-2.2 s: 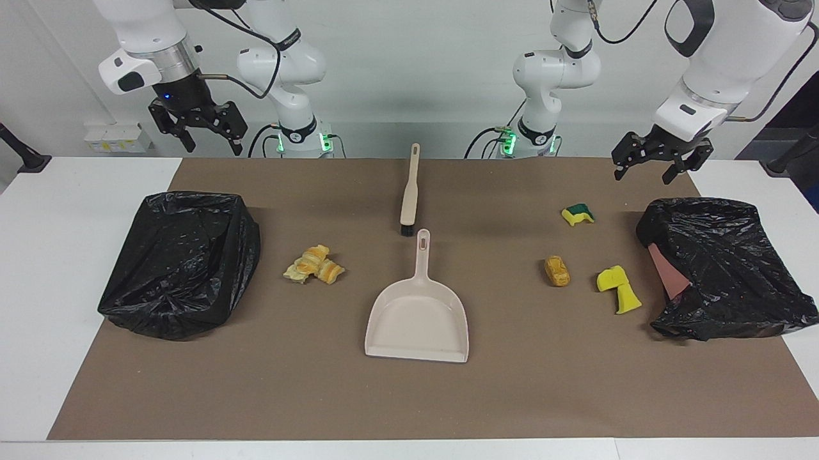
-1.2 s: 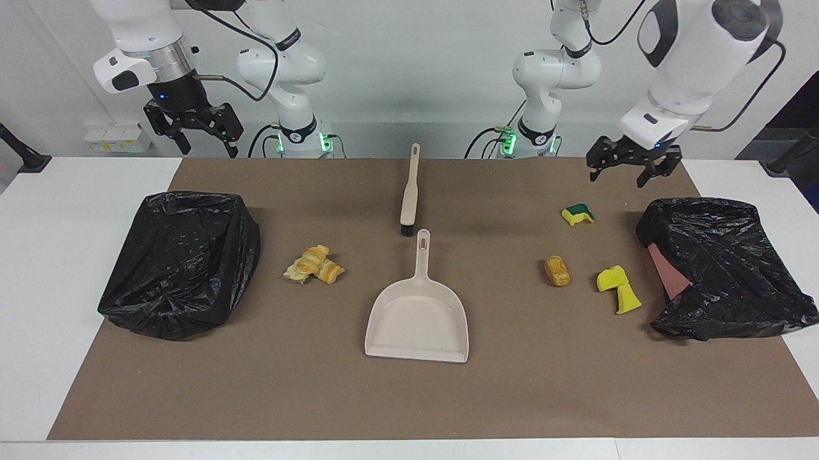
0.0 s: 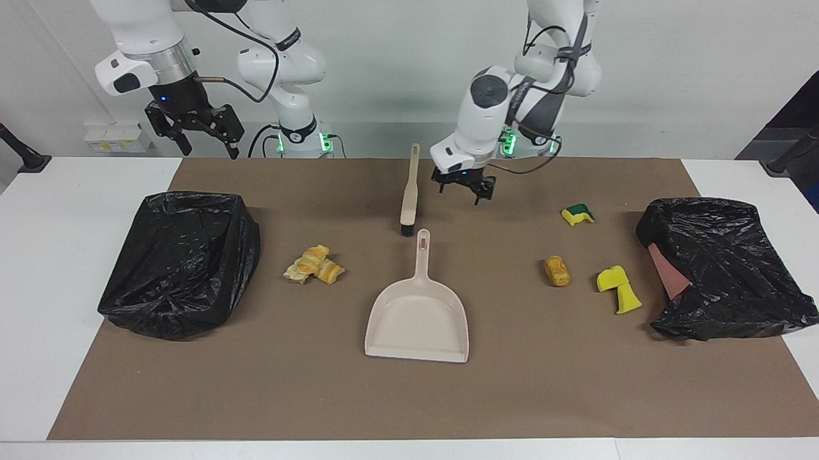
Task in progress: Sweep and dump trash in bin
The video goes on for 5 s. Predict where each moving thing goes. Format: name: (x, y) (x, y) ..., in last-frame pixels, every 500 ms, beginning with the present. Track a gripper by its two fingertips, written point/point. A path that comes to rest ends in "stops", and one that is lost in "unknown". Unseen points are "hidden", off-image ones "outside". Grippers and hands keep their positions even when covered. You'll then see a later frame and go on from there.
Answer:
beige hand brush: (409, 192) (409, 192) (409, 193) (421, 198) (474, 212) (536, 218) (565, 198) (575, 193) (568, 206) (571, 225) (616, 249)
beige dustpan: (417, 310) (417, 310) (417, 310) (417, 310) (417, 310) (417, 310) (417, 310) (418, 310) (417, 310) (427, 304) (434, 265)
small green and yellow sponge piece: (577, 215) (577, 215) (577, 215) (577, 215) (577, 215) (577, 215) (577, 215) (575, 216) (567, 230) (561, 253) (562, 257)
robot's left gripper: (444, 192)/(476, 203) (402, 177)/(431, 186) (400, 175)/(422, 181) (419, 181)/(428, 183) (464, 196)/(473, 196) (520, 206)/(528, 203) (550, 187)/(557, 181) (555, 178)/(562, 173) (550, 196)/(557, 192) (551, 213)/(560, 210) (595, 233)/(604, 231)
robot's right gripper: (190, 152)/(234, 156) (188, 153)/(233, 156) (187, 153)/(231, 157) (189, 152)/(232, 156) (214, 156)/(259, 158) (320, 213)/(360, 218) (393, 246)/(428, 249) (399, 251)/(431, 254) (410, 257)/(423, 258) (393, 257)/(404, 252) (381, 232)/(387, 223)

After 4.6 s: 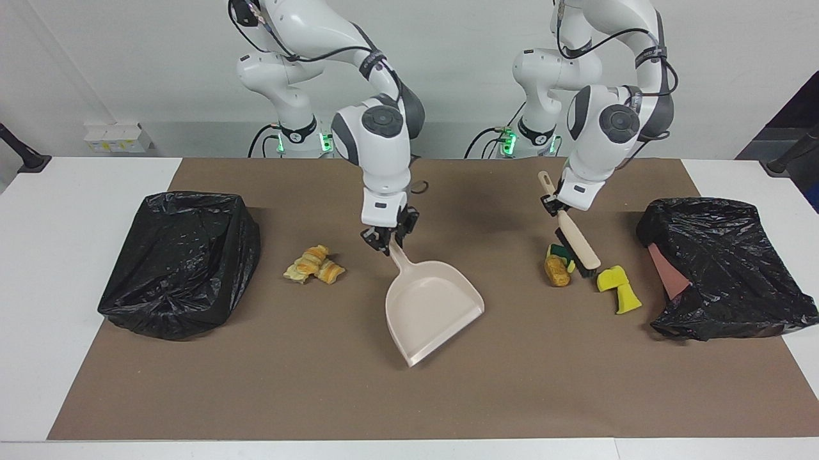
beige hand brush: (572, 227) (624, 253) (654, 267) (620, 263) (578, 255) (519, 242) (483, 235) (503, 233) (505, 224) (473, 213) (463, 207)
beige dustpan: (429, 303) (435, 259) (455, 258) (456, 259) (456, 259) (454, 257) (452, 257) (443, 257) (405, 255) (318, 250) (211, 232)
small green and yellow sponge piece: (561, 257) (562, 257) (562, 257) (559, 255) (534, 252) (478, 245) (451, 238) (439, 243) (388, 251) (301, 245) (194, 228)
L-shaped yellow sponge piece: (619, 287) (619, 287) (619, 287) (597, 279) (563, 271) (501, 265) (457, 262) (449, 263) (418, 263) (333, 258) (230, 235)
golden brown nugget: (557, 271) (557, 271) (557, 271) (557, 271) (535, 271) (483, 276) (449, 279) (434, 277) (390, 277) (299, 274) (196, 255)
robot's left gripper: (554, 215)/(562, 212) (604, 236)/(613, 234) (637, 255)/(646, 254) (612, 248)/(621, 248) (566, 239)/(575, 238) (506, 230)/(515, 230) (460, 215)/(468, 215) (500, 220)/(509, 220) (496, 210)/(505, 209) (449, 196)/(457, 194) (448, 200)/(470, 197)
robot's right gripper: (386, 253)/(397, 246) (385, 232)/(390, 222) (406, 237)/(410, 228) (407, 236)/(412, 227) (406, 235)/(411, 226) (403, 234)/(409, 224) (402, 233)/(407, 223) (401, 232)/(406, 223) (356, 222)/(363, 212) (257, 211)/(267, 201) (135, 195)/(146, 185)

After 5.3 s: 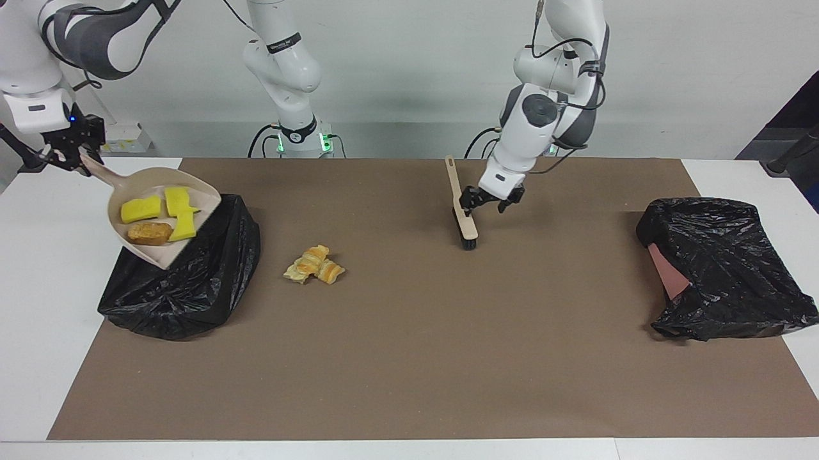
beige dustpan: (157, 212) (131, 202) (113, 196) (126, 180) (169, 191) (239, 227) (339, 264) (425, 302) (475, 327) stops
small green and yellow sponge piece: (141, 208) (150, 208) (160, 219) (164, 225) stops
L-shaped yellow sponge piece: (180, 211) (177, 205) (174, 203) (199, 204) (213, 204) stops
golden brown nugget: (150, 234) (172, 233) (179, 244) stops
robot's left gripper: (466, 215)/(496, 211) (525, 243)/(558, 241) (582, 231)/(620, 231) (604, 196)/(646, 196) (606, 182)/(649, 185) stops
robot's right gripper: (88, 174)/(99, 165) (56, 170)/(62, 158) (45, 165)/(50, 152) (46, 126)/(55, 114) (103, 133)/(118, 124) (197, 162)/(213, 158) (311, 201)/(326, 199) (426, 251)/(439, 250) (455, 272)/(468, 270) (446, 255)/(481, 250) (445, 194)/(478, 188)

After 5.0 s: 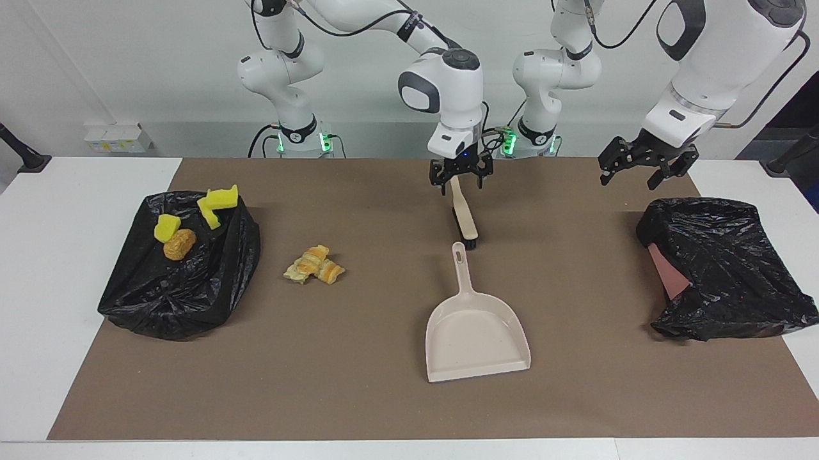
beige hand brush: (462, 206) (462, 206) (462, 206) (459, 204) (438, 202) (372, 205) (289, 226) (296, 235) stops
croissant piece: (298, 271) (298, 271) (298, 271) (298, 271) (298, 271) (298, 271) (301, 271) (313, 270) (323, 270) (331, 270) (331, 270)
croissant piece: (314, 258) (314, 258) (314, 258) (314, 258) (314, 258) (314, 258) (315, 257) (324, 253) (332, 251) (339, 250) (339, 250)
croissant piece: (330, 271) (330, 271) (330, 271) (330, 271) (330, 271) (330, 271) (332, 270) (339, 267) (347, 264) (357, 261) (357, 261)
robot's left gripper: (606, 182)/(650, 185) (606, 182)/(650, 185) (606, 182)/(650, 185) (606, 182)/(650, 185) (606, 182)/(650, 185) (606, 182)/(650, 185) (606, 182)/(650, 185) (583, 180)/(628, 186) (531, 210)/(573, 214) (480, 253)/(519, 253) (449, 272)/(485, 269)
robot's right gripper: (445, 194)/(478, 187) (436, 182)/(465, 175) (437, 182)/(461, 177) (446, 182)/(454, 180) (430, 179)/(439, 178) (368, 170)/(378, 171) (280, 191)/(290, 192) (282, 205)/(291, 205) (311, 208)/(321, 208) (295, 202)/(305, 202) (291, 203)/(301, 203)

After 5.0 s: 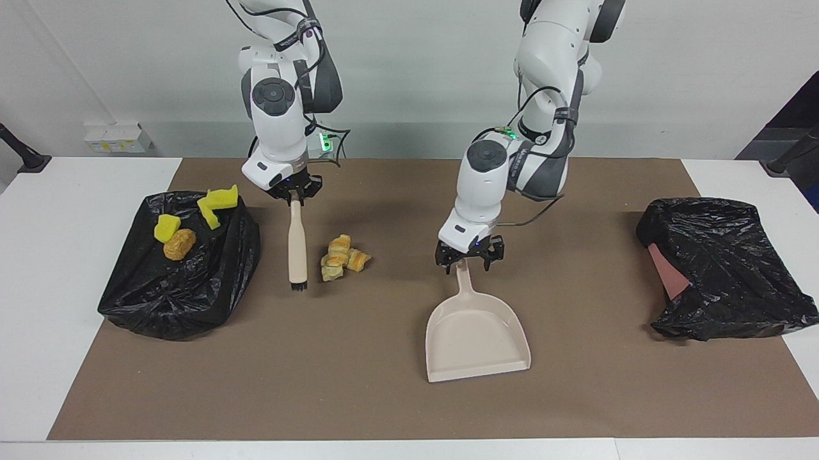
beige hand brush: (297, 239) (297, 239) (297, 236) (299, 231) (325, 233) (359, 232) (400, 225) (401, 208) (394, 200) (386, 220) (397, 231)
beige dustpan: (475, 327) (475, 327) (483, 325) (481, 314) (472, 283) (458, 255) (445, 247) (451, 250) (470, 255) (477, 254) (470, 253)
croissant piece: (331, 270) (331, 270) (331, 270) (331, 270) (350, 270) (380, 266) (420, 256) (425, 259) (412, 266) (408, 268) (422, 265)
croissant piece: (339, 250) (339, 250) (339, 250) (339, 250) (353, 249) (377, 245) (421, 235) (442, 235) (458, 239) stops
croissant piece: (357, 261) (357, 261) (357, 261) (357, 261) (372, 256) (393, 248) (433, 239) (457, 239) (474, 243) (481, 243) (474, 241)
robot's left gripper: (449, 272)/(485, 269) (454, 277)/(471, 275) (474, 272)/(486, 273) (508, 259)/(520, 264) (528, 250)/(533, 260) (505, 234)/(508, 243) (490, 229)/(492, 238) (493, 237)/(496, 246) (527, 247)/(530, 257) (531, 245)/(534, 255) (513, 240)/(515, 249)
robot's right gripper: (291, 203)/(301, 203) (291, 203)/(301, 203) (290, 201)/(300, 201) (293, 197)/(302, 197) (320, 202)/(329, 201) (352, 204)/(360, 203) (400, 195)/(408, 194) (401, 181)/(410, 180) (385, 161)/(394, 161) (377, 192)/(386, 192) (379, 209)/(387, 208)

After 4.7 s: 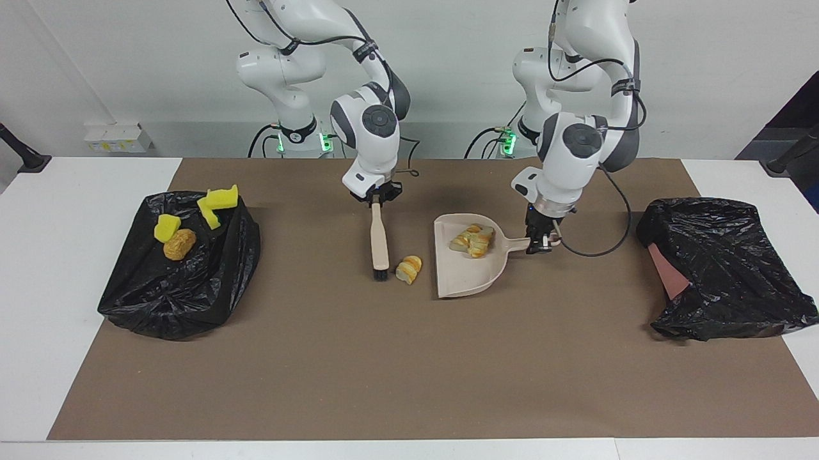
beige hand brush: (379, 234) (410, 228) (426, 221) (422, 203) (422, 185) stops
beige dustpan: (476, 253) (466, 252) (466, 257) (479, 266) (499, 270) (555, 263) (619, 252) (686, 240) (741, 234) (759, 242) (776, 236)
croissant piece: (408, 268) (433, 263) (449, 263) (455, 270) (477, 273) (531, 268) (595, 259) (662, 248) (718, 244) (719, 260) (694, 266)
croissant piece: (465, 238) (457, 238) (459, 241) (471, 249) (492, 251) (544, 243) (605, 232) (668, 218) (722, 214) (731, 228) (703, 238)
croissant piece: (480, 241) (470, 241) (472, 246) (487, 254) (510, 257) (564, 249) (627, 237) (693, 223) (748, 216) (754, 235) (723, 252)
robot's left gripper: (528, 244)/(530, 254) (508, 239)/(510, 248) (515, 246)/(518, 255) (529, 254)/(533, 264) (551, 257)/(556, 267) (607, 243)/(614, 254) (672, 233)/(680, 245) (746, 214)/(756, 224) (812, 200)/outside outside outside
robot's right gripper: (371, 205)/(379, 205) (401, 203)/(409, 202) (418, 195)/(426, 194) (413, 173)/(422, 173) (414, 156)/(423, 156) (414, 164)/(422, 164) (407, 171)/(433, 170) (377, 201)/(412, 203) (332, 218)/(370, 220) (253, 210)/(297, 214) (192, 165)/(238, 170)

